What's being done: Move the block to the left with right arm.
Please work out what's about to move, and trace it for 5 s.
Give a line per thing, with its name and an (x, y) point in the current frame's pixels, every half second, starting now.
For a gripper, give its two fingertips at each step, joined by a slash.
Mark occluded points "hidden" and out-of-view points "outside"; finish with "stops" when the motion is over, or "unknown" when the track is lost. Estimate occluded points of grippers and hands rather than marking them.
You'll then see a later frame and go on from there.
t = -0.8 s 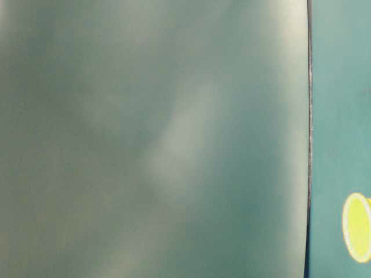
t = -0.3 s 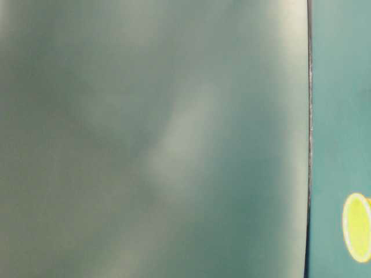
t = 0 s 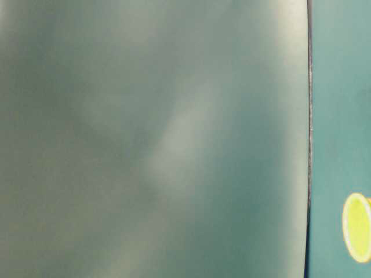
orange block: hidden hidden hidden (343, 68) (218, 133) (170, 242) hidden hidden hidden hidden hidden
black robot gripper: outside (359, 30)/(340, 37) outside (340, 68)/(328, 71) (214, 132)/(209, 128) (161, 247)/(164, 240) outside outside outside outside outside

